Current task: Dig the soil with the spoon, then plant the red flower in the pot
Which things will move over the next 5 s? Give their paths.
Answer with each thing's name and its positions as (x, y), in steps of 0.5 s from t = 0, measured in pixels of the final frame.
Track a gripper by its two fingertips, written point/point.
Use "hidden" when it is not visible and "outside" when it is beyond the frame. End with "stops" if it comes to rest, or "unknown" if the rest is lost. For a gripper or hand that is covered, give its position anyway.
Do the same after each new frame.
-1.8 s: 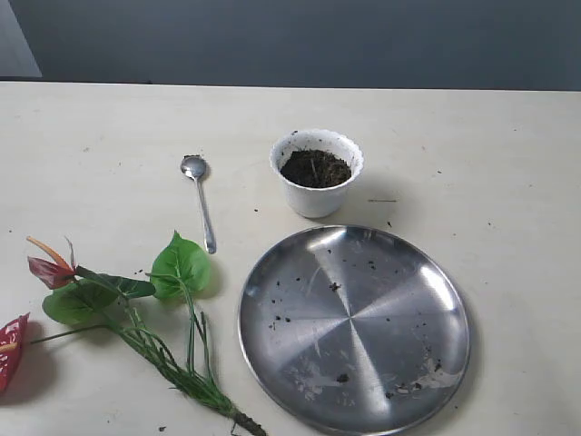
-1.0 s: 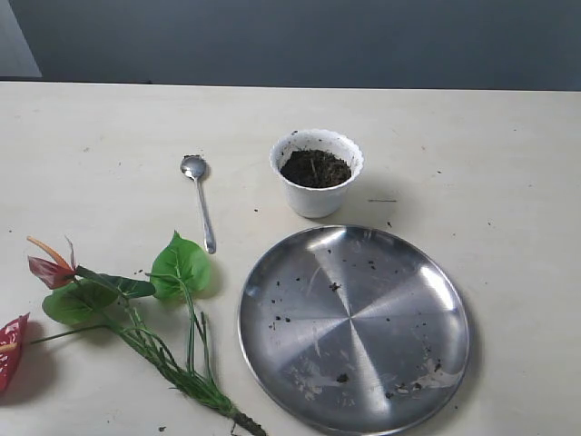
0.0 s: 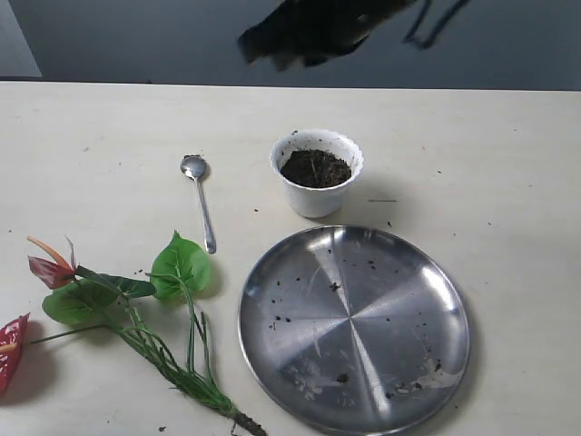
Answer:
metal spoon: (200, 202) (200, 202) (200, 202) (200, 202) (201, 202) (198, 203) (215, 141) (236, 62) (313, 65) (377, 122) (350, 144)
robot's right gripper: (270, 70)/(270, 70) (182, 188)/(209, 169) (186, 197)/(213, 181) (185, 203)/(212, 188) (197, 216)/(222, 202) (211, 216)/(215, 214) (211, 191)/(214, 188) (252, 79)/(255, 75) (326, 68)/(327, 63) (421, 100)/(420, 95) (386, 123)/(384, 119)

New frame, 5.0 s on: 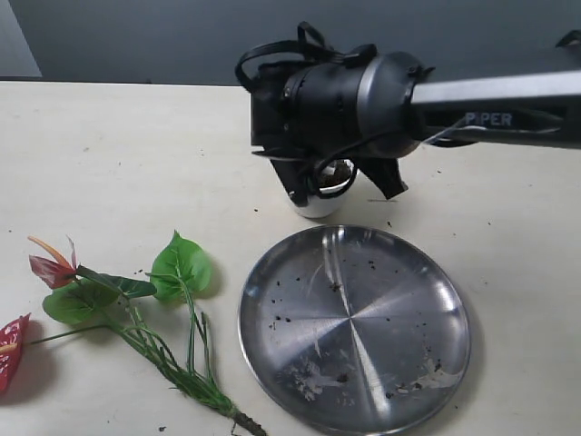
metal spoon: (350, 144) (352, 134) (365, 104) (359, 191) (354, 278) (350, 318) (349, 323) stops
red flower with green leaves: (123, 322) (123, 322) (123, 322) (123, 322) (123, 322) (123, 322) (123, 322) (123, 322) (125, 321) (125, 309) (73, 102)
robot's right gripper: (386, 123)/(384, 119) (371, 113)/(368, 109) (402, 108)/(402, 102) (385, 232)/(388, 228) (379, 310)/(382, 306) (381, 336)/(384, 331) (250, 299)/(274, 279) (157, 366)/(195, 318) (129, 381)/(168, 335) (138, 358)/(141, 354) (65, 145)/(70, 143)

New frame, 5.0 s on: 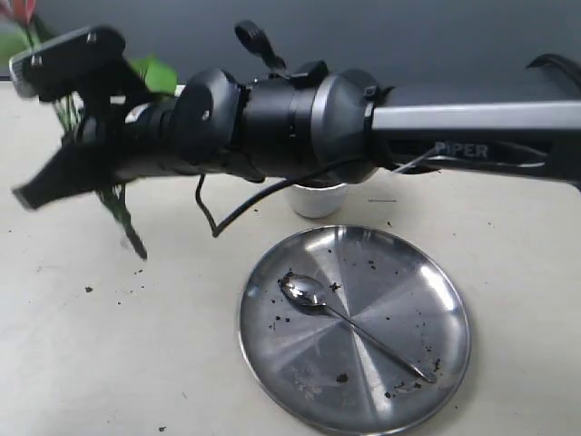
red flower with green leaves: (73, 102) hidden hidden (350, 23) (340, 53) (329, 60) (328, 61) (329, 63) (327, 66) (331, 66) (351, 68)
robot's right gripper: (65, 145)/(70, 143) outside outside (325, 39)/(329, 38) (319, 108)/(323, 107) (307, 120)/(310, 119) (312, 137)/(315, 137) (314, 147)/(317, 147) (310, 154)/(317, 153) (305, 158)/(322, 155) (311, 163)/(335, 157)

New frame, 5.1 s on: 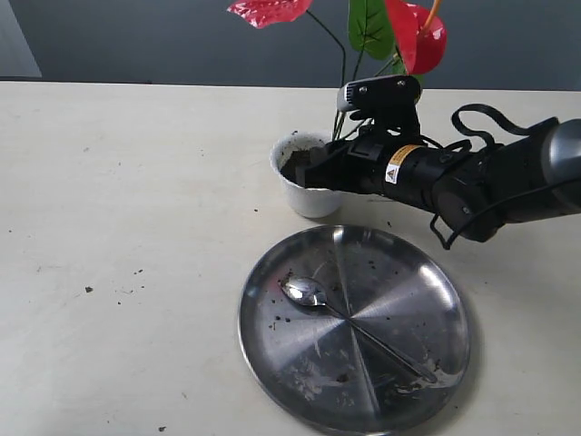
red flower with green leaves: (356, 69) (371, 72) (369, 74) (354, 77) (340, 80) stops
robot's right gripper: (312, 165)/(336, 159) (310, 175)/(342, 165) (335, 227)/(367, 216) (327, 177)/(360, 164) (358, 116)/(361, 114) (463, 159)/(463, 159) (466, 157)/(466, 157) (572, 95)/(572, 95) outside outside outside

